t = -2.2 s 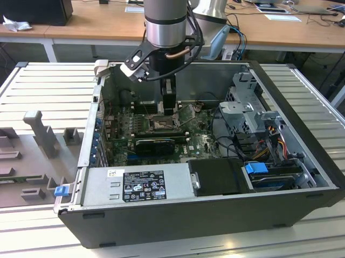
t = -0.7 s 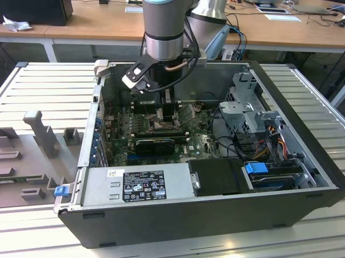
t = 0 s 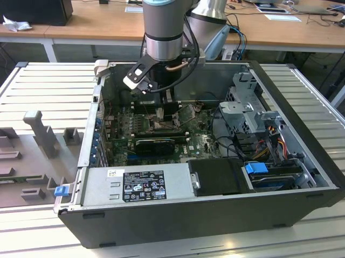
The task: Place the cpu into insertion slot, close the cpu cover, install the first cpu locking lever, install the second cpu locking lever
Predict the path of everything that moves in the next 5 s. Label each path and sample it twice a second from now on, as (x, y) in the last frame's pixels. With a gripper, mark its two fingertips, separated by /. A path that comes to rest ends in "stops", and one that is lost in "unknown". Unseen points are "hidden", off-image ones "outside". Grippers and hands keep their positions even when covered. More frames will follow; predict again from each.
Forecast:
gripper: (168, 120)/(165, 109) (167, 120)/(165, 109) (165, 123)/(162, 112) (164, 126)/(162, 115) (164, 128)/(163, 117) stops

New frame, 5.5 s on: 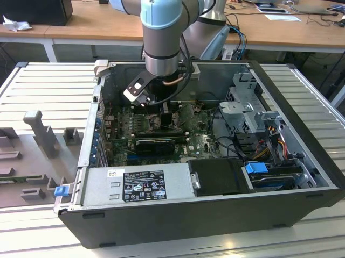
gripper: (164, 129)/(162, 117) (164, 129)/(162, 117) (164, 129)/(162, 116) (164, 128)/(162, 115) (164, 125)/(162, 115) (164, 121)/(163, 121) (164, 121)/(164, 120) (164, 118)/(164, 118) (165, 112)/(165, 111) (167, 107)/(167, 107) (183, 108)/(183, 107)

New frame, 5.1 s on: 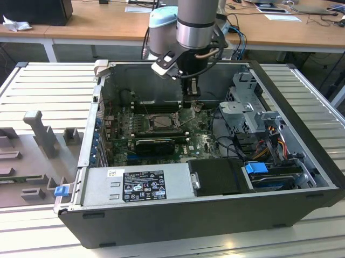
metal cpu cover frame: (185, 115) (185, 115) (185, 115) (185, 115) (184, 115) (177, 117) (169, 119) (163, 121) stops
gripper: (186, 108)/(186, 108) (192, 110)/(192, 110) (197, 110)/(197, 109) (201, 110)/(201, 110) (199, 111)/(199, 111) (194, 111)/(194, 111) (182, 112)/(182, 111) (173, 113)/(173, 113) (170, 116)/(170, 116) (167, 117)/(167, 117) (162, 117)/(162, 117)

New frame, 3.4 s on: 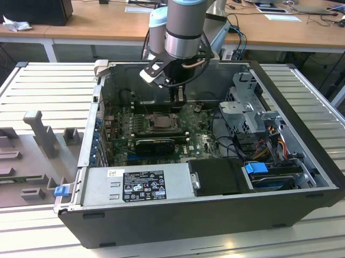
gripper: (174, 113)/(174, 113) (171, 116)/(171, 115) (167, 117)/(167, 117) (163, 117)/(163, 117) (162, 117)/(162, 117) (161, 117)/(161, 117) (162, 116)/(162, 116) (162, 114)/(162, 113) (162, 111)/(162, 111) (162, 107)/(162, 107) (162, 101)/(162, 101)

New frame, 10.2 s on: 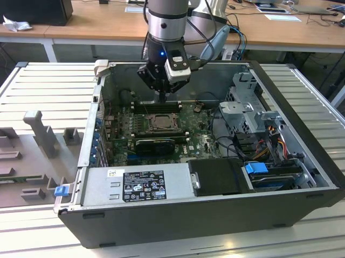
metal cpu locking lever: (145, 108) (145, 108) (145, 108) (145, 108) (145, 108) (145, 108) (145, 108) (147, 107) (154, 108) (160, 109) (160, 109)
gripper: (163, 103)/(162, 103) (161, 104)/(160, 104) (161, 105)/(160, 105) (159, 105)/(158, 105) (152, 106)/(152, 106) (145, 107)/(145, 107) (137, 106)/(137, 106) (139, 102)/(139, 102) (151, 102)/(151, 102) (157, 103)/(157, 103) (159, 105)/(158, 105)

